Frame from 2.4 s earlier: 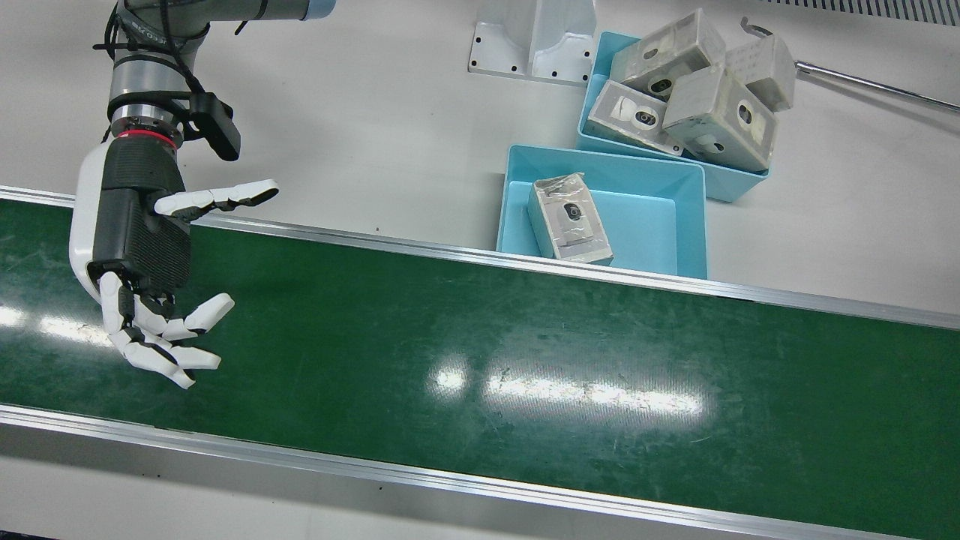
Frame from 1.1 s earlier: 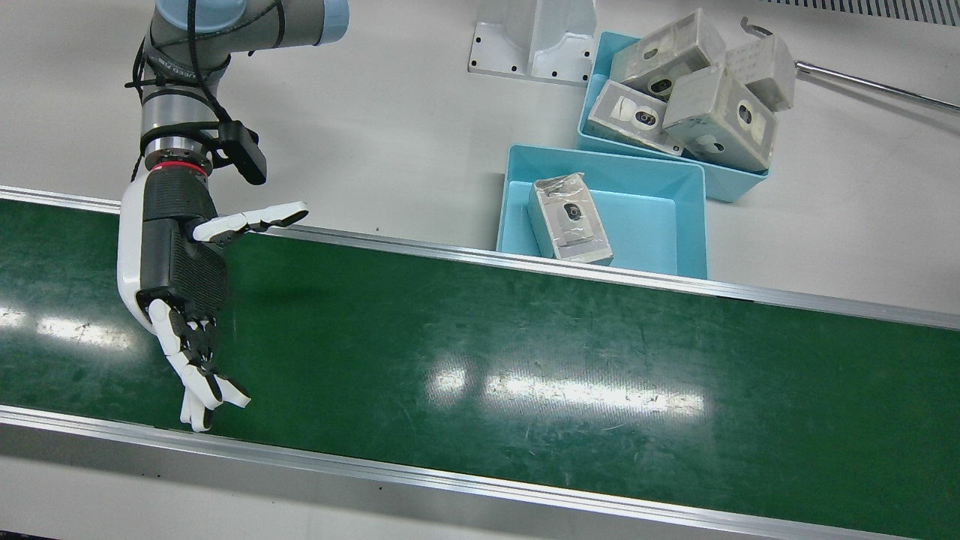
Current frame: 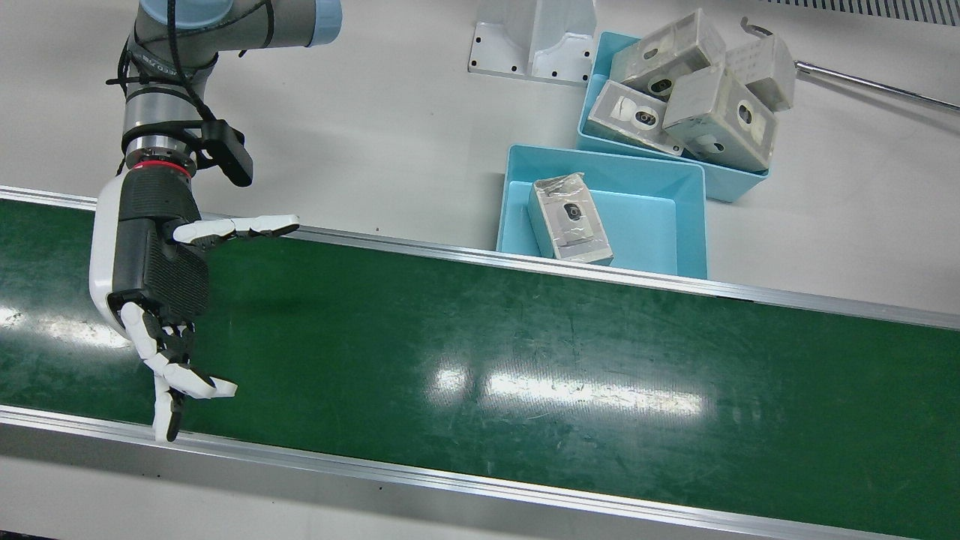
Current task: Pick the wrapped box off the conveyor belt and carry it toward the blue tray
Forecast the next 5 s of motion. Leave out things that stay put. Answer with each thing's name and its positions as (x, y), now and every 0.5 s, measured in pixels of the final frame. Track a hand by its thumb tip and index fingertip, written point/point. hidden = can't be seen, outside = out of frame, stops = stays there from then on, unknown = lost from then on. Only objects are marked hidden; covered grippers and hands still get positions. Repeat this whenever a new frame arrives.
large plastic-wrapped white box: hidden hidden hidden hidden (952, 430) (940, 426) (926, 421) (910, 414) (895, 407) (871, 401) (845, 395)
white and black five-fingered robot hand: (298, 224)/(213, 393) (307, 201)/(225, 412) (314, 196)/(233, 416) (321, 195)/(240, 417) (327, 196)/(246, 417) (328, 199)/(249, 417) (335, 206)/(258, 415) (347, 216)/(271, 410) (358, 225)/(285, 406) (365, 226)/(294, 406) (370, 222)/(301, 406)

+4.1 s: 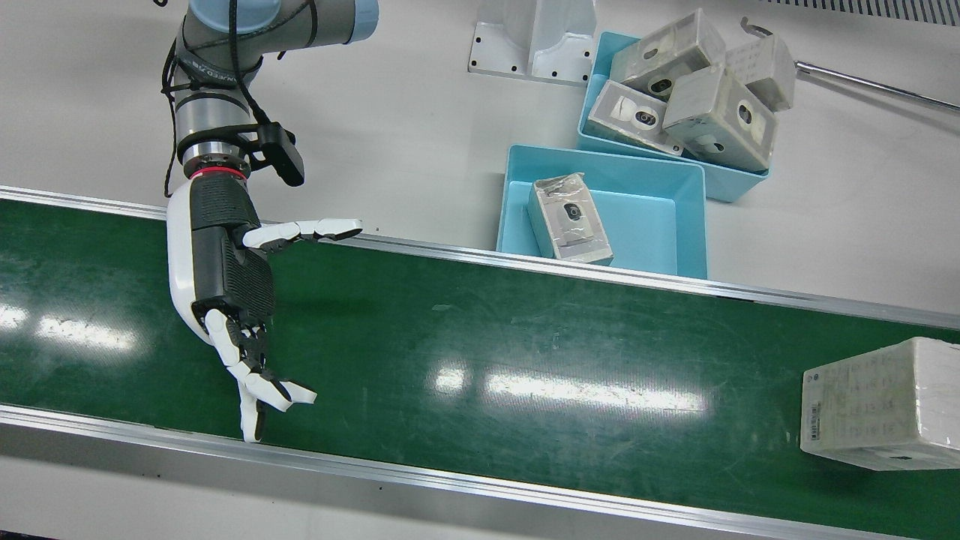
large plastic-wrapped white box: (891, 405) (864, 399) (835, 393) (795, 387) (755, 381) (714, 376) (676, 370) (638, 365) (599, 360) (560, 354) (520, 348)
white and black five-fingered robot hand: (362, 228)/(288, 405) (366, 225)/(295, 406) (371, 223)/(303, 407) (374, 226)/(308, 410) (377, 229)/(314, 412) (380, 232)/(321, 403) (371, 263)/(321, 367) (362, 295)/(321, 330) (374, 299)/(332, 336) (402, 280)/(353, 378) (431, 261)/(374, 420)

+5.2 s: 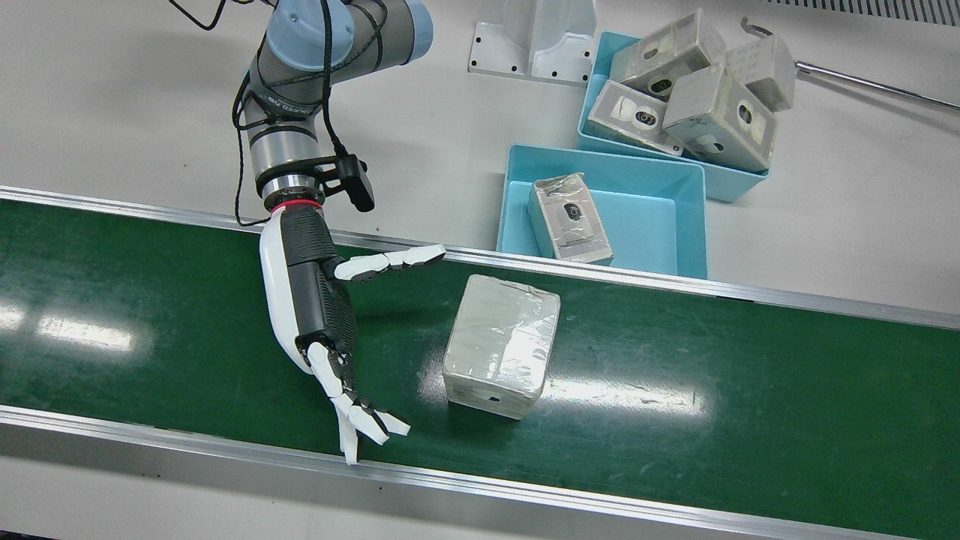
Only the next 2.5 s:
large plastic-wrapped white box: (501, 345) (524, 289) (547, 233) (570, 177) (608, 181) (646, 187)
white and black five-fingered robot hand: (444, 252)/(384, 440) (473, 215)/(446, 379) (502, 179)/(507, 319) (530, 142)/(569, 259) (580, 114)/(606, 253) (629, 86)/(644, 248)

